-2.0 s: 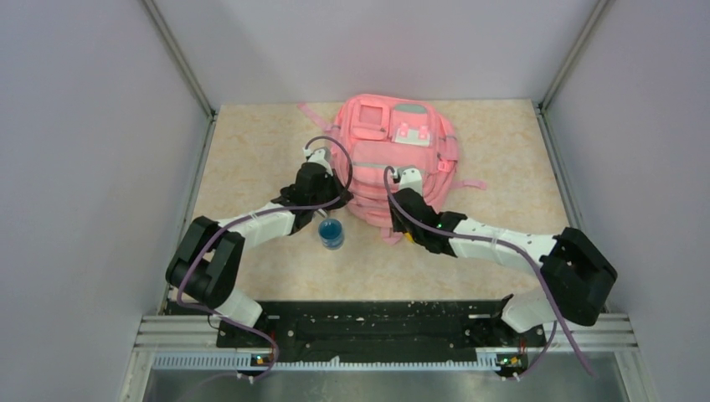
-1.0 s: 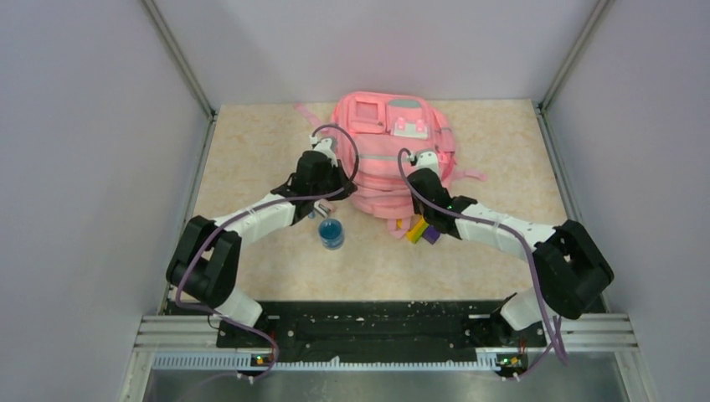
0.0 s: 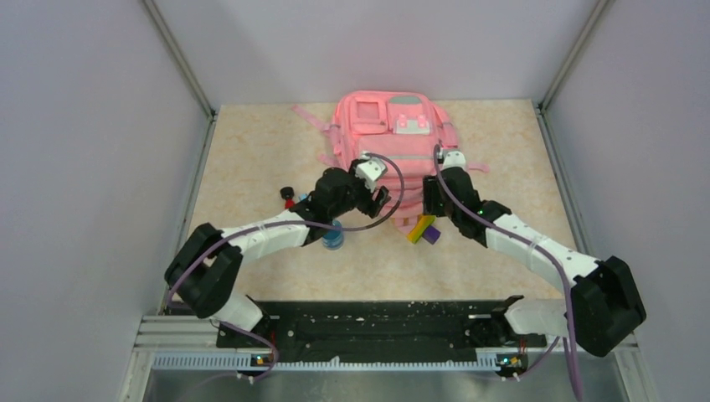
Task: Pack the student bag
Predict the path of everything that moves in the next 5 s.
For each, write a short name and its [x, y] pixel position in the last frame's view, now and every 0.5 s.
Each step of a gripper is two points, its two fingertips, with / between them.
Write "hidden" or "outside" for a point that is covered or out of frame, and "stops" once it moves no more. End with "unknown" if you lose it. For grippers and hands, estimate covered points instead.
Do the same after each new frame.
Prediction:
pink backpack: [394, 154] [394, 154] [394, 154] [394, 154] [392, 157] [391, 157] [390, 157] [386, 160] [382, 164] [385, 166] [402, 167]
robot's left gripper: [374, 181]/[390, 197] [396, 183]/[409, 201] [398, 187]/[411, 203] [404, 197]/[404, 197] [401, 198]/[401, 198] [399, 199]/[399, 199] [396, 199]/[396, 199] [386, 193]/[386, 193] [373, 196]/[373, 196] [372, 200]/[372, 200] [384, 204]/[384, 204]
robot's right gripper: [425, 200]/[444, 198] [430, 214]/[454, 216] [426, 200]/[444, 206] [425, 196]/[439, 199] [418, 193]/[434, 190] [416, 197]/[423, 194] [423, 192]/[424, 192] [441, 187]/[442, 187] [452, 173]/[453, 173] [452, 167]/[452, 167] [474, 181]/[489, 185]

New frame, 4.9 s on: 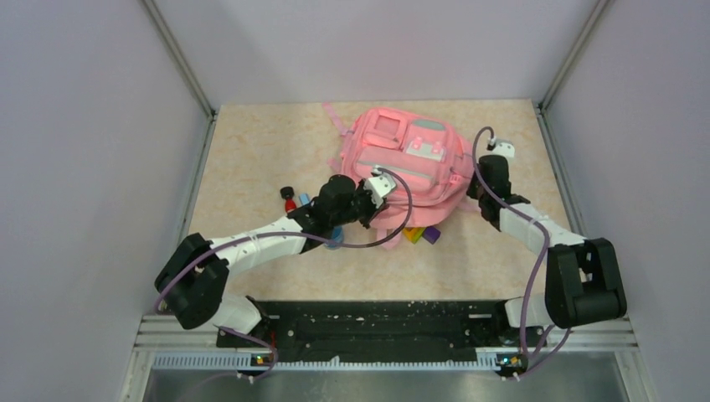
robot's left gripper: [386, 204]/[386, 204] [367, 207]/[367, 207] [360, 204]/[360, 204] [359, 204]/[359, 204] [358, 204]/[358, 204] [360, 209]/[360, 209] [364, 206]/[364, 206] [377, 209]/[377, 209] [365, 196]/[383, 203] [319, 177]/[334, 175] [329, 193]/[336, 191]
robot's right gripper: [477, 183]/[479, 184] [448, 172]/[472, 171] [431, 176]/[445, 171] [429, 182]/[435, 179] [430, 181]/[431, 181] [426, 188]/[427, 188] [424, 198]/[424, 197] [414, 212]/[415, 212] stops

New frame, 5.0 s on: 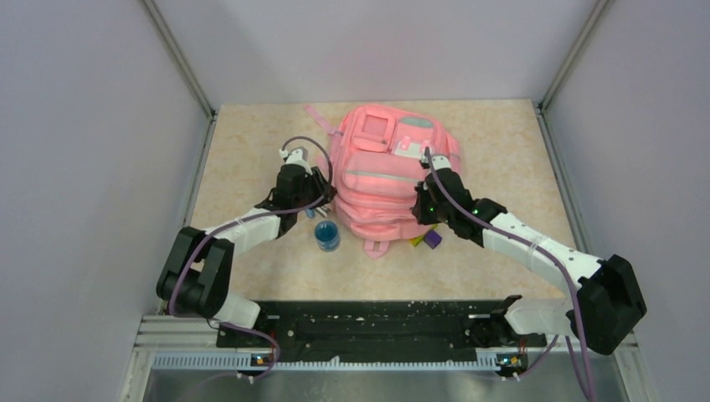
blue round jar: [327, 235] [327, 235] [327, 235] [327, 235] [327, 235] [327, 235] [327, 235] [327, 235] [374, 215] [443, 186] [444, 188]
robot's left gripper: [328, 193]/[336, 191] [343, 196]/[343, 196] [352, 199]/[352, 199] [349, 191]/[349, 191] [335, 198]/[350, 197] [292, 195]/[318, 192] [271, 204]/[297, 196] [267, 211]/[292, 202] [288, 200]/[312, 200] [375, 192]/[392, 212] [382, 202]/[392, 220]
robot's right gripper: [414, 211]/[415, 211] [407, 216]/[407, 216] [370, 216]/[371, 216] [349, 193]/[350, 192] [349, 184]/[372, 177] [331, 242]/[355, 218] [308, 236]/[330, 214] [315, 238]/[331, 223] [341, 204]/[361, 190] [441, 177]/[465, 175] [441, 178]/[464, 177]

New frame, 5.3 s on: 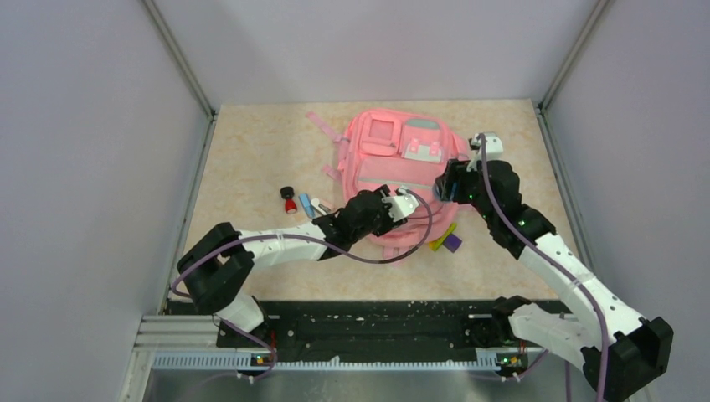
pink backpack: [404, 178] [404, 176] [405, 172] [405, 170] [405, 170] [405, 170] [403, 168] [398, 162] stops
blue round jar: [443, 190] [444, 194] [447, 202] [446, 205] [461, 199] [465, 202] [464, 205] [455, 202] [441, 190] [430, 176] [419, 173]
robot's left gripper: [382, 198]/[392, 215] [385, 198]/[393, 213] [395, 186]/[395, 186] [404, 154]/[406, 155] [396, 172]/[411, 193] [414, 177]/[430, 203] [419, 175]/[427, 186] [422, 166]/[422, 166] [421, 144]/[421, 144] stops
robot's right gripper: [440, 178]/[463, 176] [440, 179]/[462, 177] [445, 188]/[467, 186] [442, 193]/[462, 194] [461, 187]/[483, 192] [463, 190]/[485, 195] [463, 194]/[484, 199] [455, 193]/[475, 198] [440, 180]/[459, 185] [428, 161]/[446, 165] [413, 168]/[431, 169]

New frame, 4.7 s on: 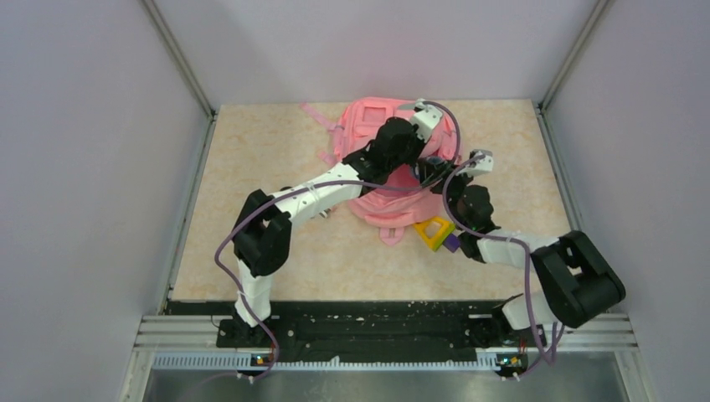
blue round jar: [425, 171] [415, 174] [408, 177] hidden [408, 174] hidden hidden hidden hidden hidden hidden
robot's left gripper: [421, 142]/[421, 142] [423, 145]/[423, 145] [421, 144]/[421, 144] [420, 144]/[420, 144] [413, 141]/[425, 150] [360, 158]/[382, 165] [331, 190]/[351, 188] [341, 197]/[358, 193] [344, 199]/[355, 197] [317, 185]/[333, 179] [324, 185]/[336, 179]
robot's right gripper: [422, 159]/[439, 161] [411, 172]/[430, 173] [401, 163]/[428, 167] [407, 171]/[437, 172] [412, 183]/[441, 182] [431, 192]/[462, 193] [416, 207]/[443, 206] [417, 200]/[445, 205] [414, 199]/[440, 205] [381, 213]/[407, 207] [339, 200]/[354, 195]

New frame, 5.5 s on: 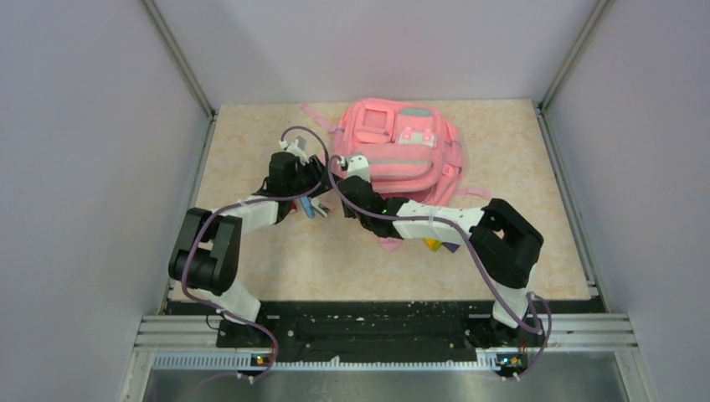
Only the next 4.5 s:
robot's left gripper: [335, 183]/[342, 180] [341, 181]/[341, 181] [341, 179]/[341, 179] [339, 183]/[339, 183] [339, 185]/[339, 185] [339, 187]/[339, 187] [341, 191]/[341, 191] stops
robot's right gripper: [347, 200]/[357, 197] [347, 198]/[357, 195] [341, 198]/[355, 194] [344, 198]/[354, 196] [349, 197]/[351, 196] [344, 198]/[352, 196] [347, 183]/[351, 183] [357, 190]/[363, 189] [365, 198]/[373, 197] [360, 202]/[369, 201]

